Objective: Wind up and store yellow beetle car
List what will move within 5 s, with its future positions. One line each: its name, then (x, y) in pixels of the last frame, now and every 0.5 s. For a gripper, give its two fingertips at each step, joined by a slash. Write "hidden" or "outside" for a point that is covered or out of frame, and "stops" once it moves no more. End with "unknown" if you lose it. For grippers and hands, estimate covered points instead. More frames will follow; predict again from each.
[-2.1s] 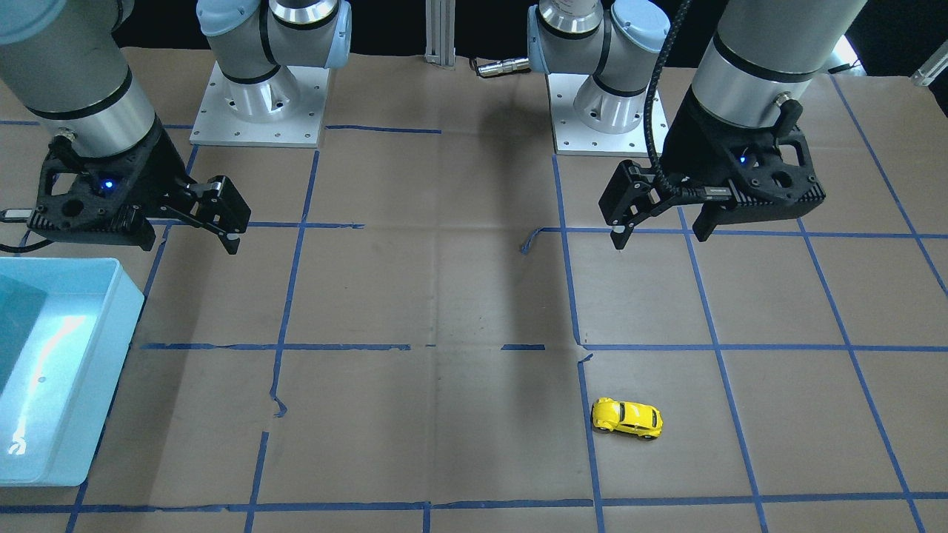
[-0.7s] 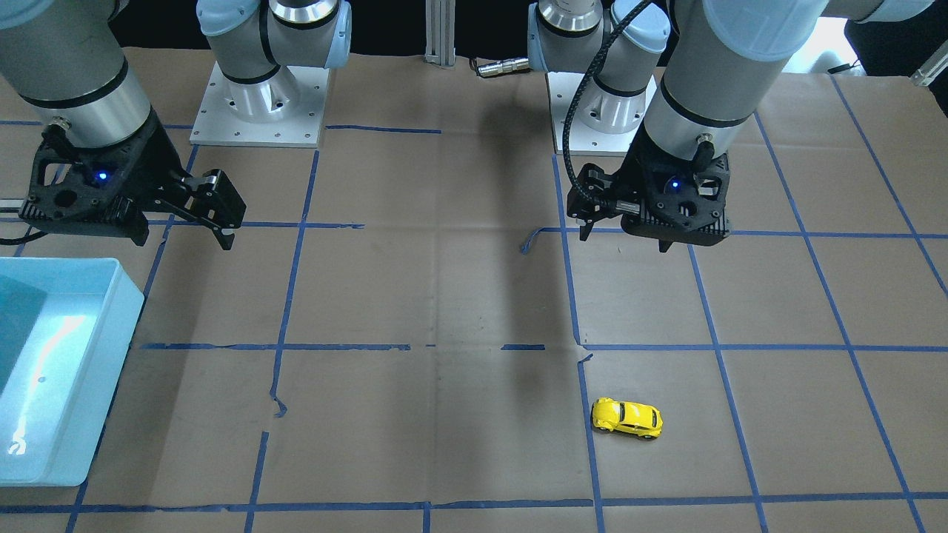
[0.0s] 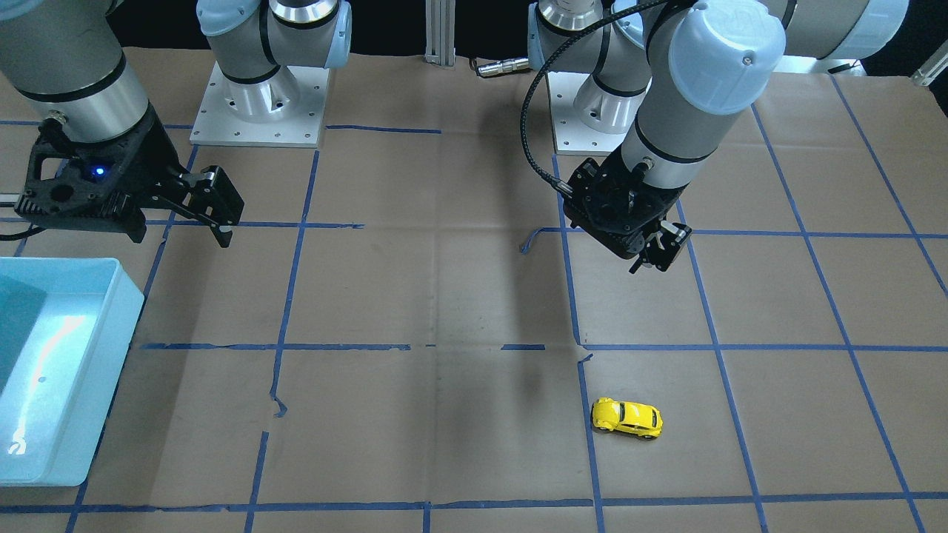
robot's left gripper: (631, 267)/(578, 227) (617, 335)/(590, 280) (631, 404)/(622, 347) (631, 436)/(628, 382) (627, 443)/(625, 392) (626, 439)/(624, 401) (625, 434)/(625, 408) (623, 431)/(620, 407) stops

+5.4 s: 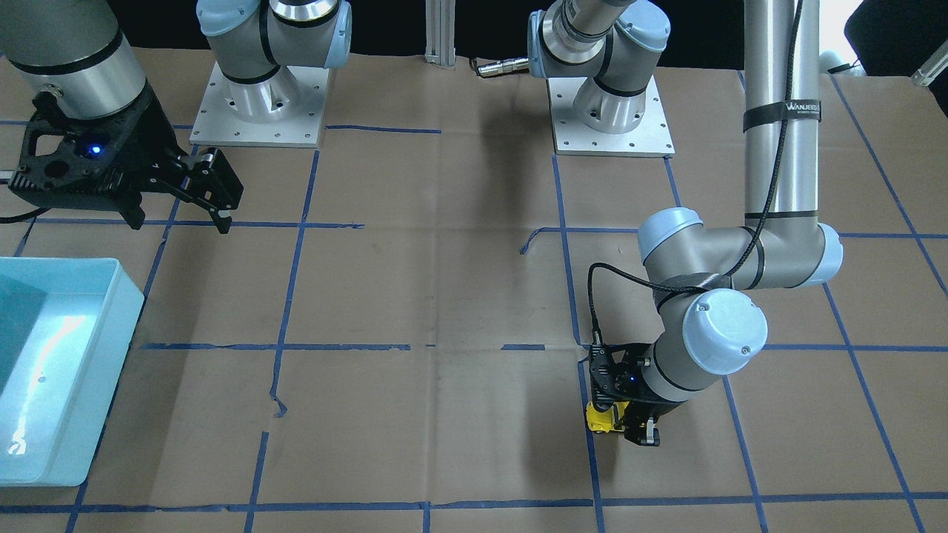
yellow beetle toy car: (619, 420) (634, 421) (646, 422) (654, 421) (661, 420) (669, 420) (672, 420) (667, 419) (590, 419) (456, 420) (271, 425)
robot's left gripper: (619, 426)/(616, 403) (635, 428)/(631, 405) (648, 430)/(644, 407) (653, 430)/(649, 407) (660, 430)/(656, 407) (669, 430)/(665, 407) (672, 430)/(668, 407) (675, 437)/(669, 405) (685, 422)/(663, 363) (676, 332)/(623, 282) (690, 259)/(617, 233)

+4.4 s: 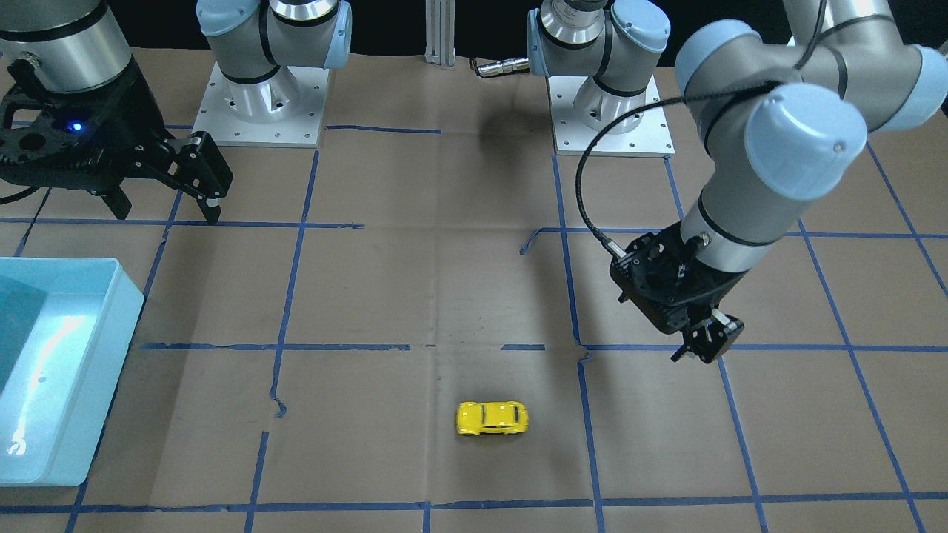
yellow beetle toy car: (492, 419) (303, 424) (182, 431) (146, 432) (138, 432) stops
robot's left gripper: (675, 355)/(627, 301) (690, 262)/(619, 230) (690, 245)/(615, 233) (688, 238)/(614, 229) stops
robot's right gripper: (213, 217)/(130, 213) (213, 219)/(130, 215) (215, 221)/(133, 217) (217, 223)/(134, 219) (219, 237)/(136, 237) (231, 247)/(150, 276) (221, 258)/(169, 315) (167, 299)/(133, 363) (132, 344)/(106, 407) (118, 371)/(102, 433) (122, 389)/(111, 449)

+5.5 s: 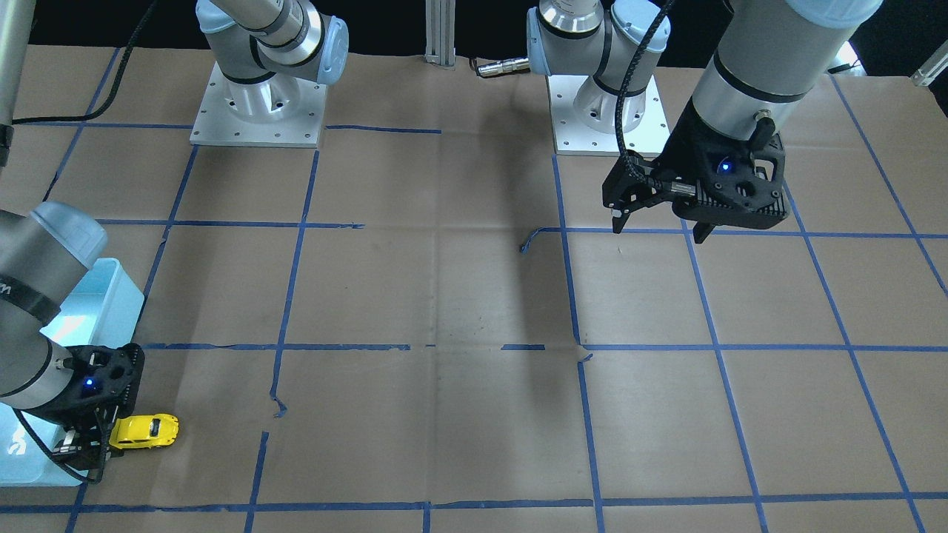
yellow beetle toy car: (138, 432) (136, 432) (135, 432) (126, 428) (80, 401) (34, 375) (19, 364) (23, 364) (29, 365) (40, 367) (44, 367)
robot's right gripper: (131, 393)/(117, 452) (140, 396)/(127, 453) (142, 407)/(133, 446) (133, 422)/(124, 449) (121, 417)/(111, 449) (43, 363)/(33, 395) outside outside (35, 354)/(26, 379) (47, 344)/(34, 381) (41, 341)/(26, 378)

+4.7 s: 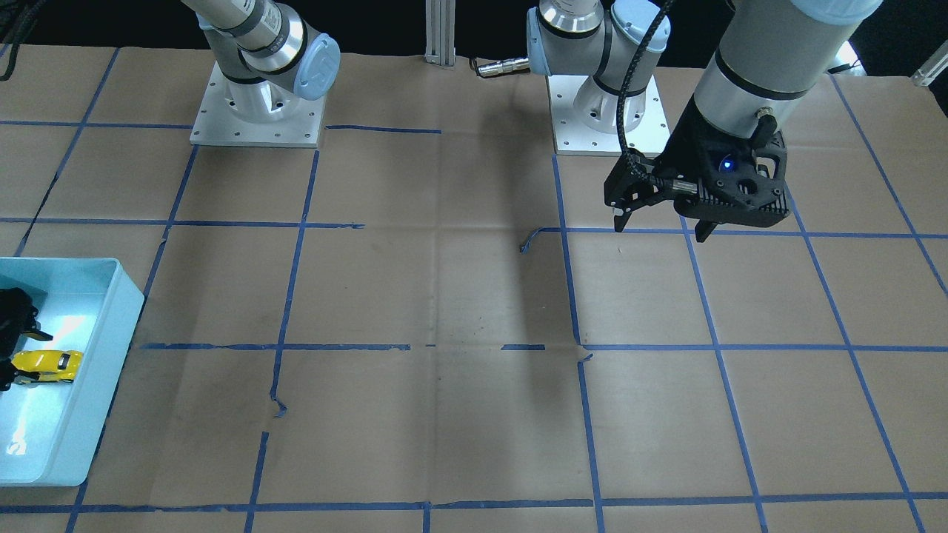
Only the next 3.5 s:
robot's right gripper: (47, 342)/(33, 378) (32, 339)/(15, 377) (26, 338)/(5, 378) (32, 335)/outside (42, 332)/outside (108, 310)/(19, 328) (198, 280)/(111, 281) (228, 253)/(146, 250)

